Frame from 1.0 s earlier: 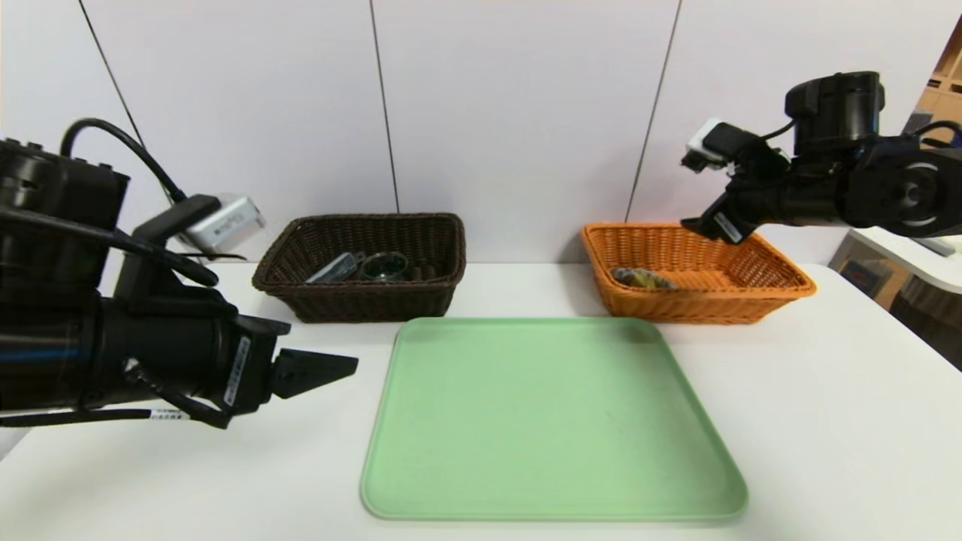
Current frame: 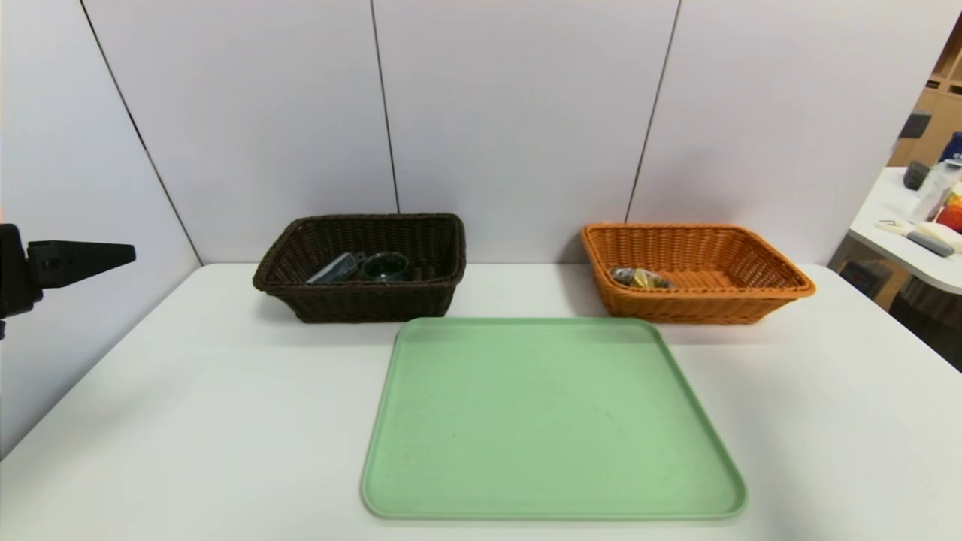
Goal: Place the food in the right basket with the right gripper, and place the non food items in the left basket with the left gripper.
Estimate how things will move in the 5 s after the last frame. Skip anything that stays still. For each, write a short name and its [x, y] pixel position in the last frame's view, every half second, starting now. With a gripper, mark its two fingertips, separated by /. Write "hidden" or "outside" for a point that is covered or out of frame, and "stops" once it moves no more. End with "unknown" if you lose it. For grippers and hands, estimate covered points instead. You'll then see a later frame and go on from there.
robot's left gripper: [21, 258]/[130, 251] outside/[82, 328] outside/[42, 392] outside/[41, 404] outside/[41, 412] outside/[45, 425] outside/[47, 425] outside/[54, 435] outside/[61, 445] outside/[55, 459] outside/[39, 498]

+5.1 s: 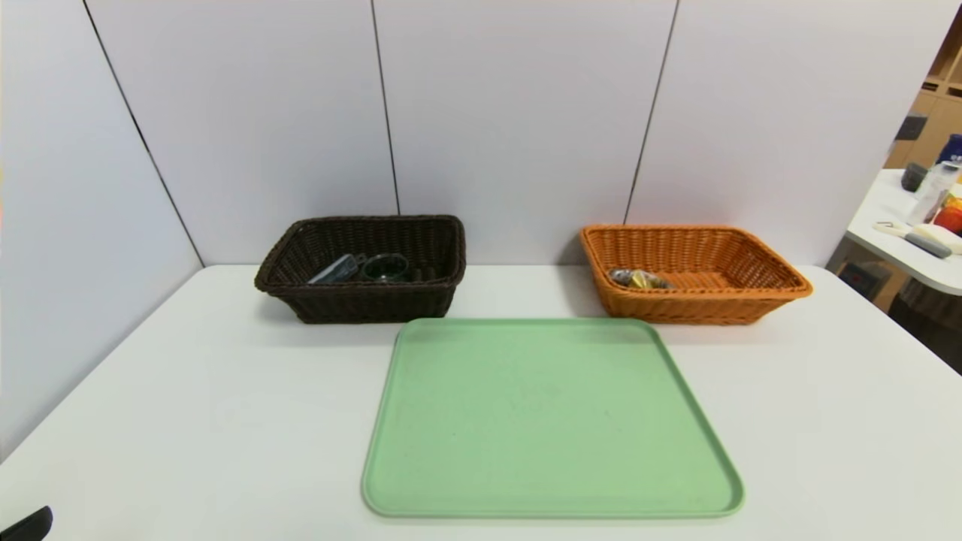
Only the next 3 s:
robot's left gripper: outside/[37, 505] outside outside outside outside outside outside

